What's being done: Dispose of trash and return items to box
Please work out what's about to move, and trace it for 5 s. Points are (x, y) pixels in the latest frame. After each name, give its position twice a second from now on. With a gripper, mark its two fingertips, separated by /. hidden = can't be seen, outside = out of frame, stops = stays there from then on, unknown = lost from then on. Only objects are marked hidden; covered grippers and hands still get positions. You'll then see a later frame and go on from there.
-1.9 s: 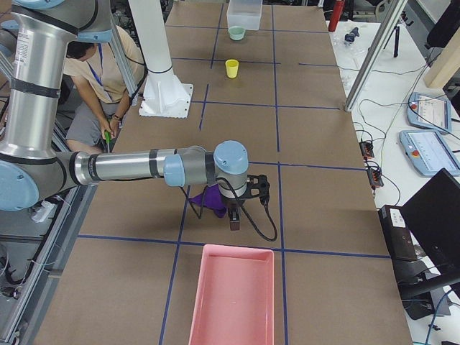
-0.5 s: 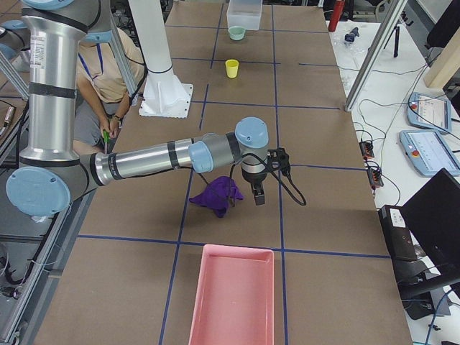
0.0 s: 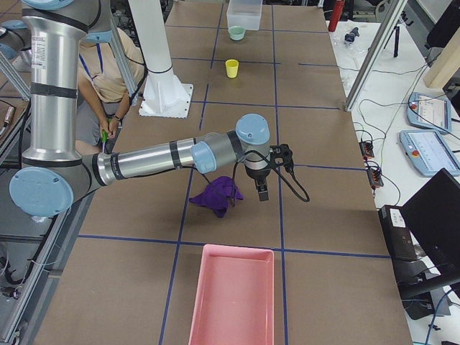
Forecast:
yellow cup: (231, 68) (231, 68) (231, 68) (231, 68) (231, 68) (231, 68) (233, 67) (236, 63) (241, 49) (248, 25) (254, 1)
robot's left gripper: (275, 1)/(268, 5) (259, 20)/(254, 23) (245, 38)/(244, 41) (239, 43)/(239, 48) (233, 56)/(234, 61) (234, 60)/(234, 65) (231, 64)/(231, 68) (231, 66)/(231, 66) (247, 49)/(247, 49) (257, 17)/(257, 17) outside

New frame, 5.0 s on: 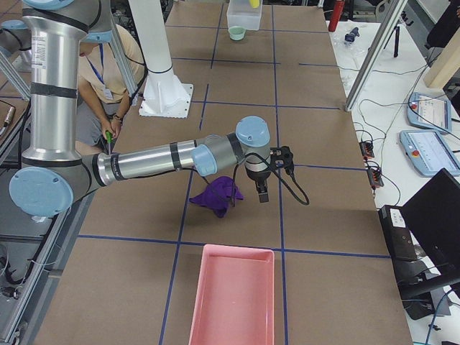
yellow cup: (254, 1) (252, 1) (245, 8) (237, 16) stops
purple cloth: (217, 196) (217, 196) (217, 196) (217, 196) (217, 196) (217, 196) (217, 196) (217, 196) (217, 196) (221, 198) (226, 202)
robot's left gripper: outside outside (247, 10)/(247, 10) (238, 17)/(238, 17) (240, 14)/(233, 18) (251, 8)/(242, 13) outside outside stops
robot's right gripper: (260, 177)/(264, 199) (260, 177)/(264, 200) (260, 178)/(264, 200) (261, 178)/(265, 200) (262, 176)/(267, 198) (266, 159)/(272, 180) (253, 160)/(256, 180) (229, 172)/(230, 189) (219, 185)/(221, 197) (219, 192)/(220, 194) (227, 195)/(228, 196)

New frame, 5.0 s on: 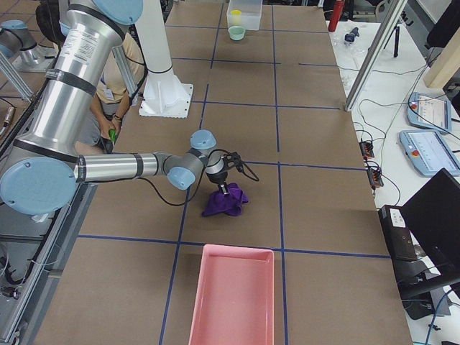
purple cloth: (226, 201) (234, 240) (237, 271) (234, 283) stops
robot's left gripper: outside outside outside outside outside/(260, 0) (251, 13)/(246, 18) (244, 27)/(240, 33) (239, 32)/(236, 38) (237, 34)/(234, 39) (236, 38)/(236, 38) (237, 36)/(237, 36)
robot's right gripper: (226, 194)/(227, 196) (240, 220)/(241, 222) (235, 267)/(241, 277) (243, 238)/(249, 264) (253, 193)/(257, 216) (254, 185)/(257, 207) (253, 186)/(257, 207) (251, 187)/(255, 209) stops

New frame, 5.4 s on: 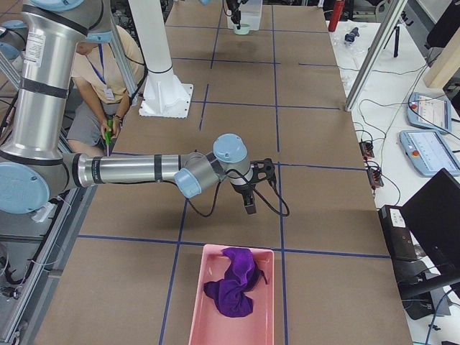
light green bowl: (241, 29) (254, 13) (265, 0) (261, 4) (256, 6) (250, 13) (249, 21) stops
robot's left gripper: (239, 30)/(239, 30) (253, 6)/(253, 6) (260, 0)/(260, 0) (256, 7)/(256, 7) (249, 12)/(249, 13) (247, 12)/(247, 12) (250, 10)/(245, 14) (250, 6)/(243, 11) (241, 3)/(237, 7) outside/(234, 4) outside
robot's right gripper: (249, 188)/(254, 210) (249, 189)/(253, 211) (249, 189)/(253, 211) (250, 189)/(254, 211) (250, 189)/(254, 211) (250, 190)/(254, 211) (250, 189)/(255, 211) (249, 191)/(254, 212) (239, 195)/(242, 218) (234, 199)/(236, 222) (232, 201)/(234, 225)

